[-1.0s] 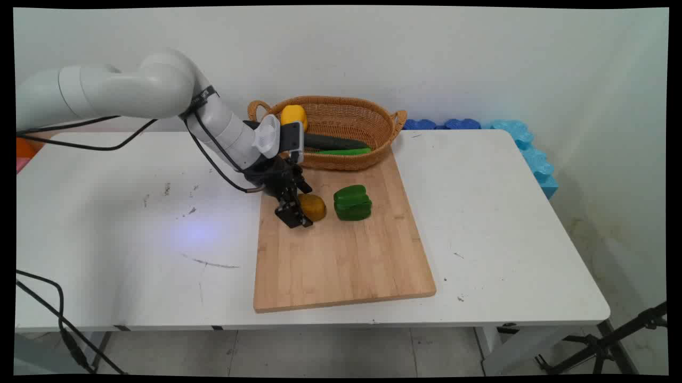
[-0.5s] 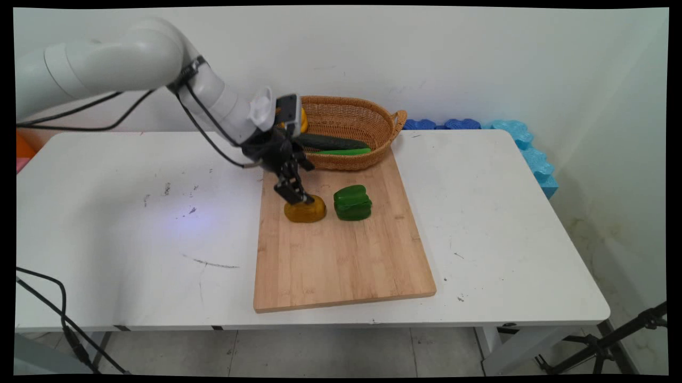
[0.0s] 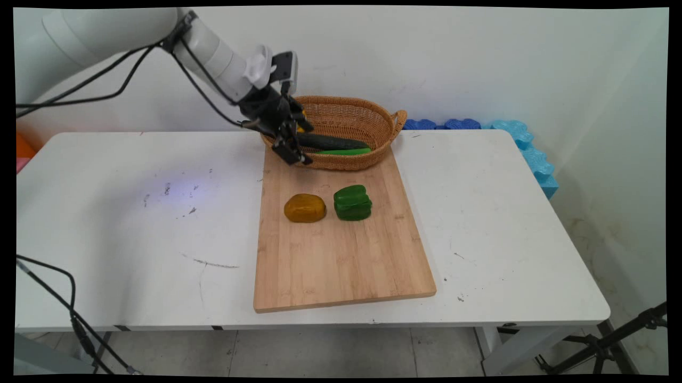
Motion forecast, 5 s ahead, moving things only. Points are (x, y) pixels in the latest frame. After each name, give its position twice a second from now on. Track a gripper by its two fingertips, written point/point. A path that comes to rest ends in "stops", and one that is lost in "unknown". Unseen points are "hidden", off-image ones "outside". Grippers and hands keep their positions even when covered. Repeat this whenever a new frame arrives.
dark green cucumber: (305, 138) (305, 138) (305, 138) (305, 138) (306, 138) (309, 138) (307, 122) (305, 113) (304, 130) (305, 168) (307, 205)
robot gripper: (308, 163)/(311, 130) (299, 134)/(310, 106) (298, 134)/(312, 108) (300, 141)/(314, 119) (303, 145)/(315, 129) (307, 145)/(314, 134) (305, 128)/(313, 117) (304, 120)/(313, 107) (306, 139)/(314, 125) (311, 178)/(315, 162) (315, 215)/(318, 199)

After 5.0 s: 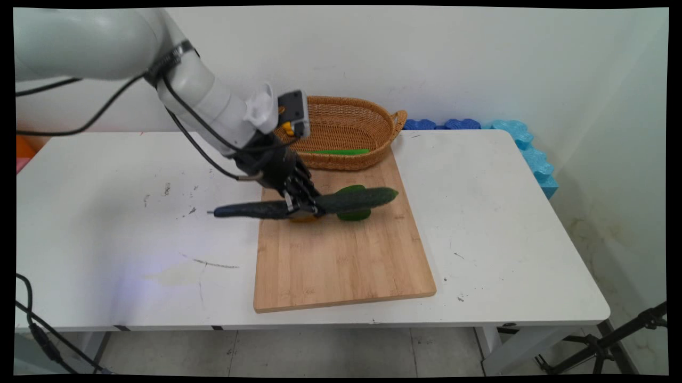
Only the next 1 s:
dark green cucumber: (307, 205) (315, 221) (323, 237)
robot gripper: (315, 215)/(318, 199) (323, 230)/(325, 212) (331, 245)/(332, 226)

